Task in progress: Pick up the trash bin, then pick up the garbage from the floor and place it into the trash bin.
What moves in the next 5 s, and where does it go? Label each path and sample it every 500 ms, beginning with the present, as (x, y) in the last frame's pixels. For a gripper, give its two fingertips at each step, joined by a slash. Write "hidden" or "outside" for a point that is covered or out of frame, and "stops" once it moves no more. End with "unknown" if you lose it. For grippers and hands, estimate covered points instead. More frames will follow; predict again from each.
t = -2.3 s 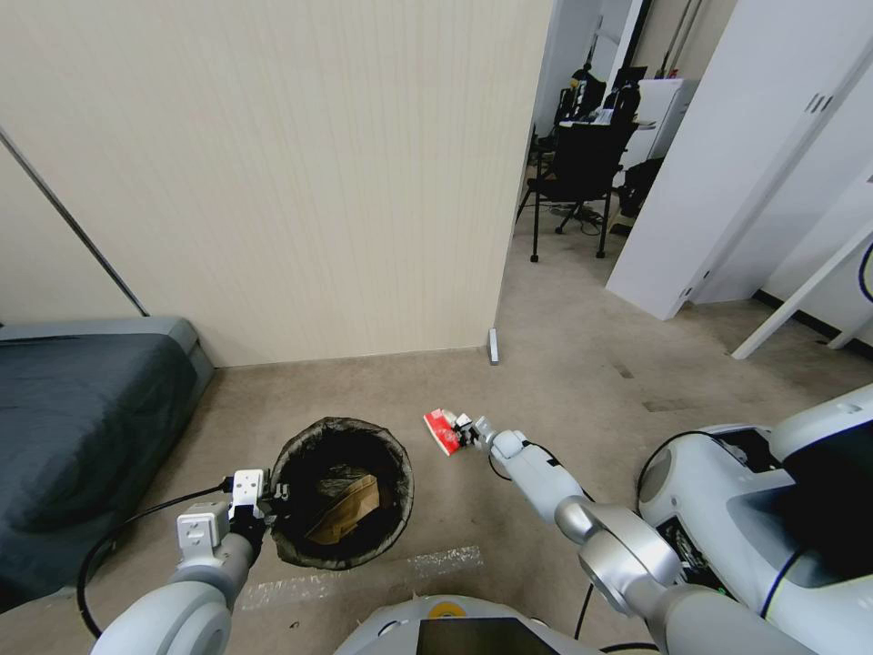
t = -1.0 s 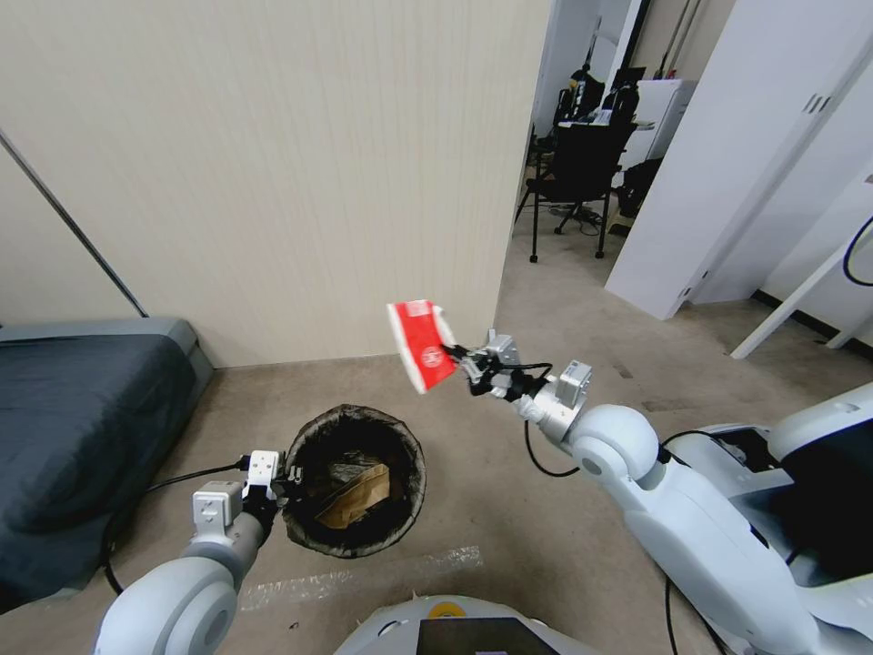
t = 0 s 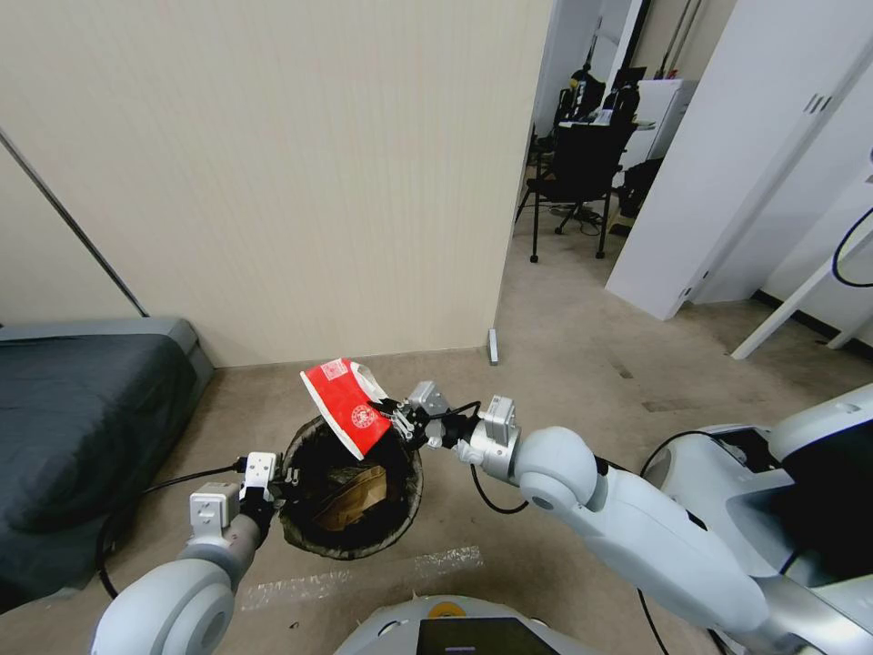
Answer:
black lined trash bin: (351, 484) (351, 485) (351, 486) (351, 487) (351, 487) (351, 483) (351, 477) (355, 471) stops
flattened red and white paper cup: (349, 405) (358, 441) (366, 476) (375, 512) (374, 509) (374, 503) (376, 496) (382, 490) stops
robot's right gripper: (370, 406)/(370, 406) (378, 431)/(378, 431) (376, 445)/(366, 461) (385, 433)/(358, 477) (438, 378)/(400, 424) (543, 353)/(493, 380) (619, 404)/(559, 411) (629, 415)/(565, 417) (622, 416)/(558, 417) (617, 416)/(553, 417) (612, 421)/(550, 421)

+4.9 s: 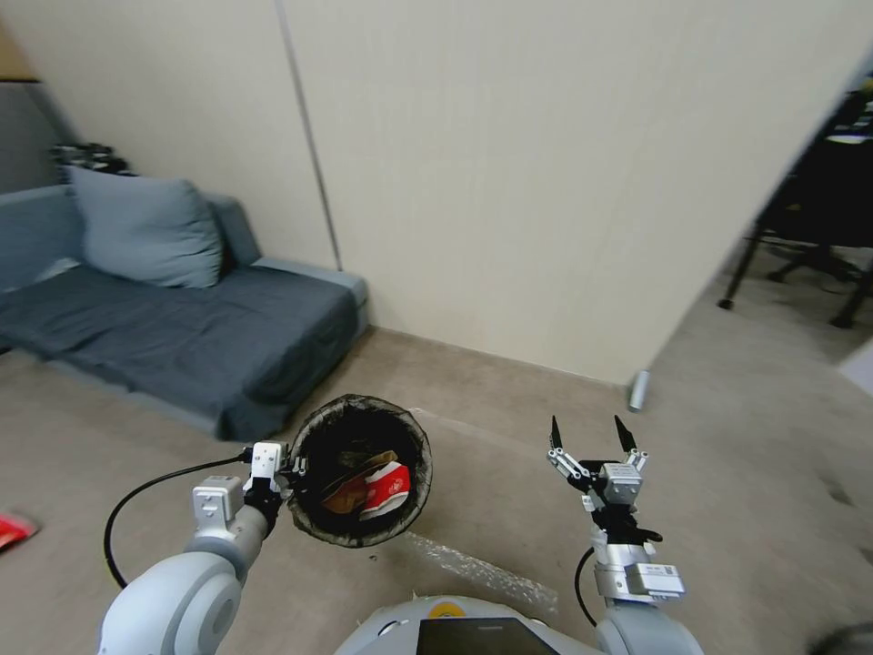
crushed red and white paper cup: (8, 532) (134, 437) (224, 389) (307, 357) (371, 344) (441, 338) (462, 342) (483, 345) (491, 360) (495, 377) (499, 397)

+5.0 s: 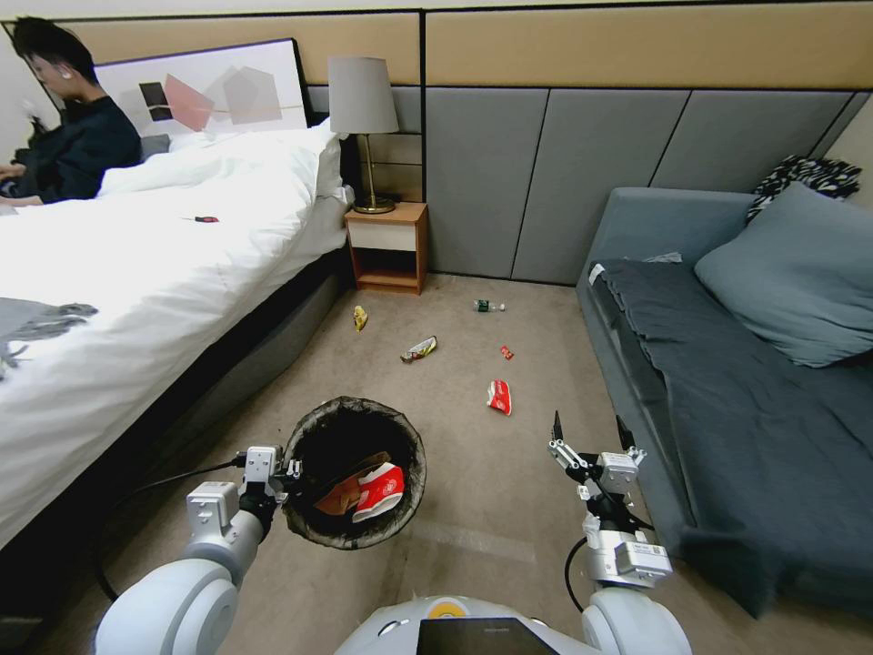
black lined trash bin: (353, 472) (353, 472) (353, 472) (353, 473) (353, 474) (352, 479) (352, 487) (349, 490) stops
flattened red and white paper cup: (378, 491) (379, 490) (379, 490) (379, 491) (378, 492) (379, 498) (378, 506) (375, 510) stops
crushed red and white paper cup: (499, 397) (503, 415) (507, 432) (512, 452) (517, 469) stops
robot's left gripper: (303, 446)/(305, 446) (304, 445)/(305, 445) (304, 446)/(305, 446) (303, 447)/(305, 447) (303, 448)/(304, 448) (302, 453)/(304, 453) (302, 461)/(303, 461) (298, 464)/(299, 464) (296, 468)/(297, 468) stops
robot's right gripper: (615, 420)/(554, 415) (615, 419)/(554, 415) (616, 419)/(555, 414) (618, 418)/(556, 413) (616, 419)/(554, 414) (617, 421)/(556, 416) (589, 428)/(543, 423) (549, 443)/(514, 438) (534, 450)/(502, 446) (529, 459)/(499, 454) (530, 466)/(500, 461)

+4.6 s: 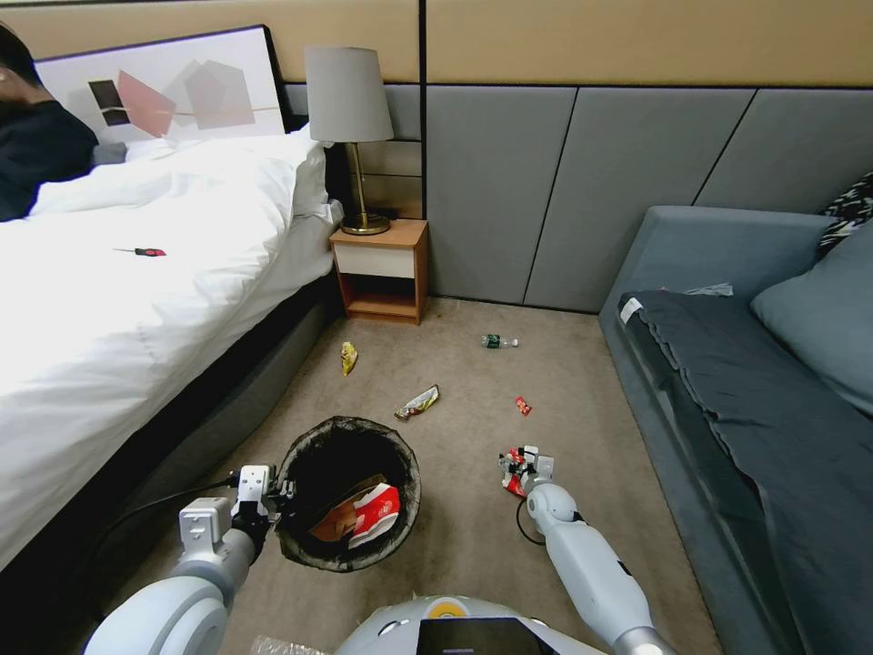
crushed red and white paper cup: (518, 475) (518, 475) (518, 474) (516, 473) (517, 466) (516, 421) (484, 378) (416, 391) (362, 433) (346, 473) (348, 497)
robot's right gripper: (530, 460)/(499, 456) (530, 467)/(499, 463) (527, 468)/(499, 465) (516, 465)/(507, 465) (512, 462)/(512, 462) (532, 400)/(532, 400) (470, 358)/(470, 358) (394, 383)/(394, 383) (352, 426)/(352, 426) (355, 433)/(343, 445) (382, 417)/(348, 451)

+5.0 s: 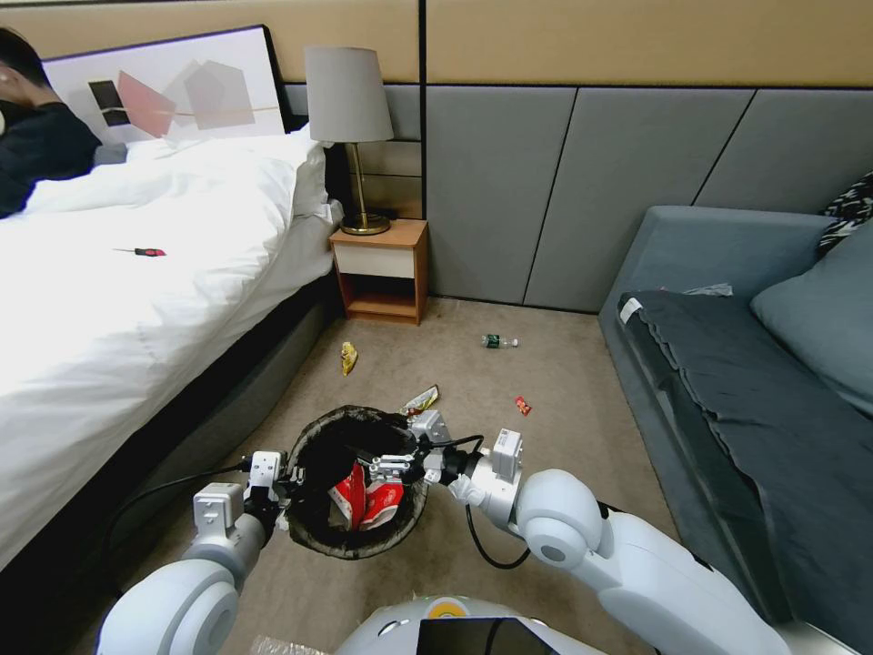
flattened red and white paper cup: (379, 501) (377, 508) (378, 509) (382, 495) (386, 484) stops
crushed red and white paper cup: (348, 497) (345, 502) (346, 504) (351, 490) (355, 479) stops
robot's left gripper: (307, 455)/(308, 455) (305, 460)/(306, 460) (305, 463)/(307, 463) (309, 448)/(310, 448) (312, 440)/(313, 440) stops
robot's right gripper: (382, 417)/(348, 451) (414, 399)/(373, 437) (539, 370)/(489, 387) (617, 389)/(561, 392) (633, 399)/(573, 397) (632, 401)/(571, 399) (630, 401)/(569, 398) (627, 402)/(567, 399) (627, 404)/(567, 399) stops

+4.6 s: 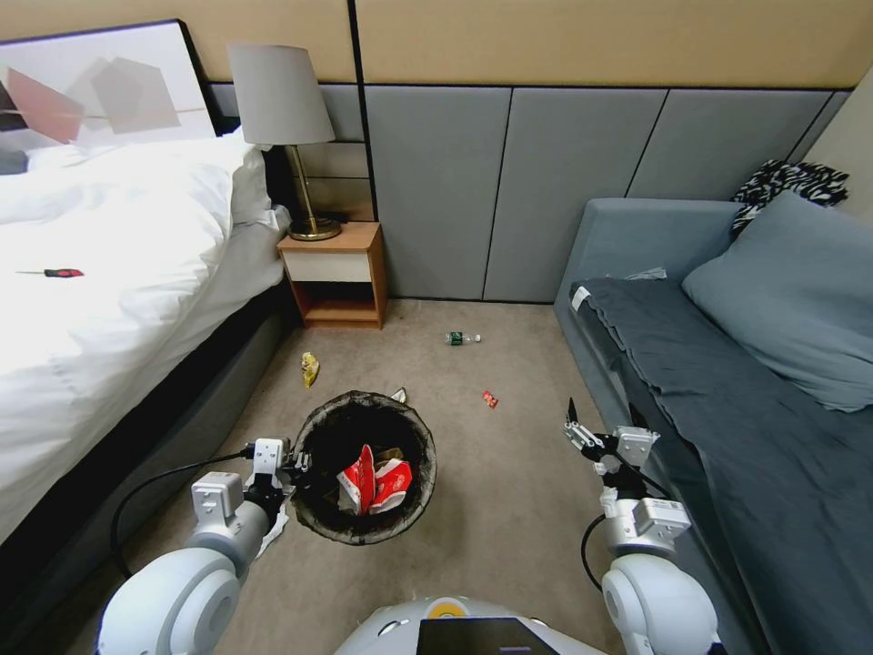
black lined trash bin: (363, 467) (362, 467) (362, 468) (362, 468) (362, 467) (360, 469) (360, 469) (360, 469) (359, 471) (356, 475) (352, 481)
robot's left gripper: (314, 440)/(315, 440) (314, 441)/(315, 441) (313, 441)/(314, 441) (312, 441)/(313, 441) (312, 440)/(313, 440) (311, 442)/(312, 442) (311, 442)/(313, 442) (311, 442)/(313, 442) (312, 444)/(313, 444) (309, 453)/(310, 453) (302, 459)/(304, 459)
robot's right gripper: (628, 407)/(569, 402) (624, 409)/(565, 404) (624, 408)/(565, 404) (624, 407)/(565, 403) (623, 407)/(563, 402) (624, 407)/(564, 402) (624, 408)/(565, 402) (624, 408)/(565, 403) (619, 408)/(560, 404) (590, 406)/(541, 404) (534, 419)/(498, 421)

